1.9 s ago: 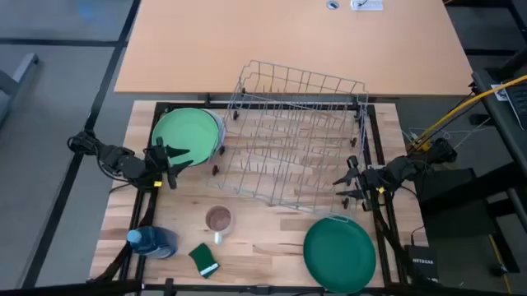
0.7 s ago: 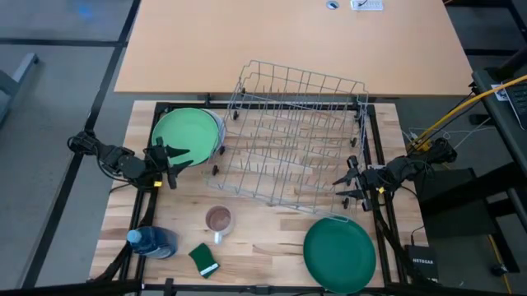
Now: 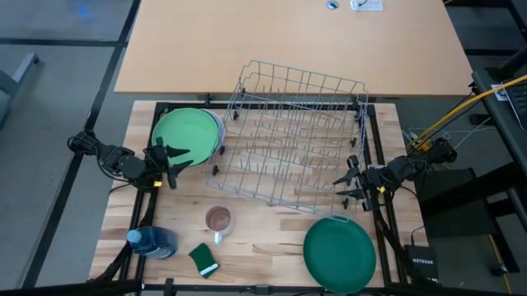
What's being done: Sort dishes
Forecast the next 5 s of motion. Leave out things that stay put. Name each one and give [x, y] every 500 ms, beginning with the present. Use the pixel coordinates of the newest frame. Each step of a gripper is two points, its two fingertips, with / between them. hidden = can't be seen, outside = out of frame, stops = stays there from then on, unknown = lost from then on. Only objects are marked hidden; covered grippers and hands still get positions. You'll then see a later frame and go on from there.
dark green plate: [339, 255] [339, 255] [339, 255] [339, 255] [339, 255] [339, 255] [339, 255] [339, 255] [339, 257] [340, 261] [350, 265]
robot's right gripper: [336, 194]/[333, 185] [334, 191]/[332, 182] [343, 198]/[338, 190] [361, 208]/[352, 203] [352, 239]/[346, 235] [359, 242]/[360, 233] [368, 244]/[371, 236] [365, 237]/[369, 230] [362, 242]/[365, 236] [363, 239]/[363, 238] [367, 237]/[367, 236]

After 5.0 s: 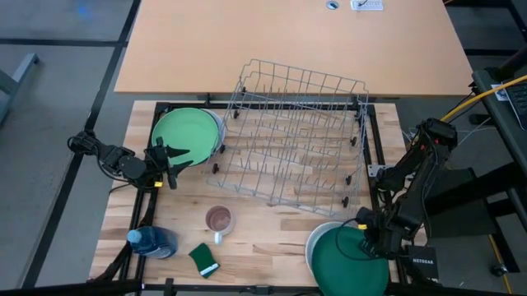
dark green plate: [350, 265] [356, 262] [359, 259] [346, 244] [327, 199] [319, 170] [303, 159] [280, 153] [270, 155] [282, 166] [275, 163]
robot's left gripper: [190, 152]/[194, 161] [190, 152]/[194, 161] [190, 152]/[194, 161] [190, 152]/[194, 161] [190, 152]/[194, 161] [190, 151]/[194, 161] [189, 145]/[192, 152] [187, 145]/[186, 153] [203, 156]/[203, 168] stops
robot's right gripper: [367, 237]/[367, 236] [375, 229]/[375, 229] [381, 226]/[381, 226] [369, 210]/[369, 210] [352, 167]/[352, 167] [348, 143]/[348, 143] [331, 131]/[331, 131] [306, 121]/[306, 121] [286, 126]/[286, 126] [286, 137]/[286, 137] [292, 143]/[292, 143]

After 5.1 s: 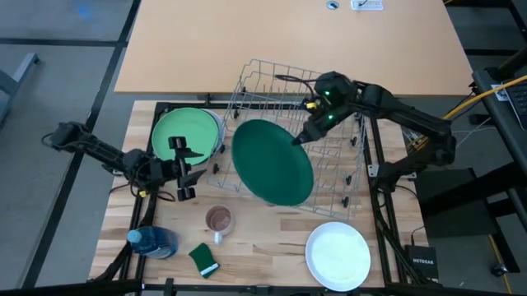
dark green plate: [273, 163] [271, 174] [271, 178] [270, 176] [267, 166] [263, 155] [258, 114] [253, 78] [253, 76] stops
robot's left gripper: [204, 157]/[206, 171] [228, 160]/[230, 174] [233, 172]/[232, 184] [243, 178]/[241, 185] [241, 182]/[241, 182] [241, 180]/[241, 180] [245, 142]/[245, 143] [247, 94]/[247, 94] [254, 85]/[254, 85] [251, 81]/[251, 81] [252, 86]/[252, 86]
robot's right gripper: [292, 145]/[292, 145] [294, 159]/[294, 159] [293, 161]/[294, 161] [294, 159]/[294, 159] [288, 152]/[290, 152] [295, 111]/[297, 110] [314, 81]/[317, 79] [323, 70]/[325, 67] stops

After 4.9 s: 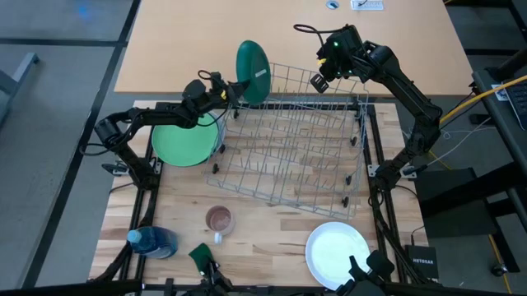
dark green plate: [254, 72] [254, 78] [254, 83] stops
robot's left gripper: [251, 83]/[251, 83] [252, 92]/[252, 93] [247, 92]/[251, 93] [244, 96]/[249, 99] [246, 97]/[250, 103] [238, 99]/[243, 107] [230, 104]/[235, 112] [240, 134]/[240, 147] [207, 149]/[208, 160] [184, 158]/[187, 167] [185, 160]/[187, 169]
robot's right gripper: [321, 69]/[324, 67] [321, 69]/[324, 67] [323, 72]/[326, 70] [325, 75]/[328, 73] [325, 75]/[327, 73] [325, 76]/[328, 73] [328, 89]/[330, 87] [320, 116]/[321, 113] [316, 124]/[317, 121] [314, 122]/[314, 119] [311, 121]/[312, 118]

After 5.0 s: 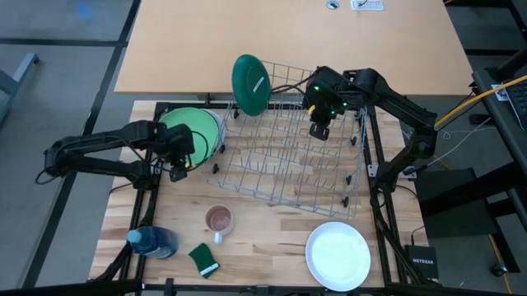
light green plate: [185, 137] [185, 137] [180, 137] [177, 136] [183, 127] [194, 113] [217, 95] [275, 86] [281, 80] stops
robot's left gripper: [185, 160]/[187, 169] [186, 162]/[188, 170] [184, 165]/[185, 167] [185, 162]/[185, 162] [191, 149]/[191, 149] [197, 133]/[197, 133] [217, 116]/[217, 116] [268, 109]/[268, 109] [280, 90]/[280, 90] [281, 85]/[281, 85] [280, 84]/[280, 84]
robot's right gripper: [311, 121]/[312, 118] [311, 121]/[312, 118] [311, 121]/[312, 118] [311, 121]/[312, 118] [311, 121]/[312, 118] [313, 116]/[315, 113] [320, 104]/[321, 101] [336, 84]/[337, 82] [343, 80]/[345, 78] stops

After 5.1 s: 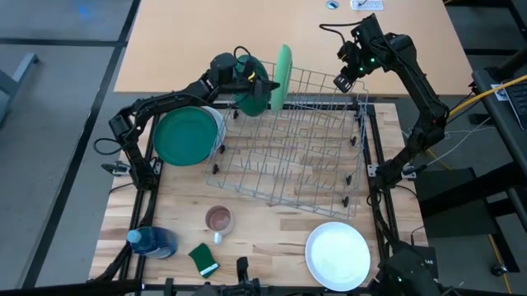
light green plate: [281, 79] [278, 80] [276, 81] [273, 86] [272, 90] stops
robot's left gripper: [279, 85]/[279, 85] [276, 86]/[276, 86] [272, 88]/[274, 88] [271, 86]/[274, 87] [269, 83]/[272, 84] [267, 73]/[271, 73] [261, 62]/[265, 61] [270, 57]/[273, 58] [252, 95]/[254, 101] [219, 141]/[220, 148] [201, 157]/[203, 164]
robot's right gripper: [341, 77]/[343, 74] [341, 77]/[343, 75] [341, 77]/[343, 75] [341, 77]/[343, 75] [341, 77]/[343, 75] [341, 77]/[343, 75] [341, 77]/[343, 75] [341, 79]/[343, 77] [337, 95]/[339, 93] [326, 101]/[328, 99] [316, 112]/[317, 110]

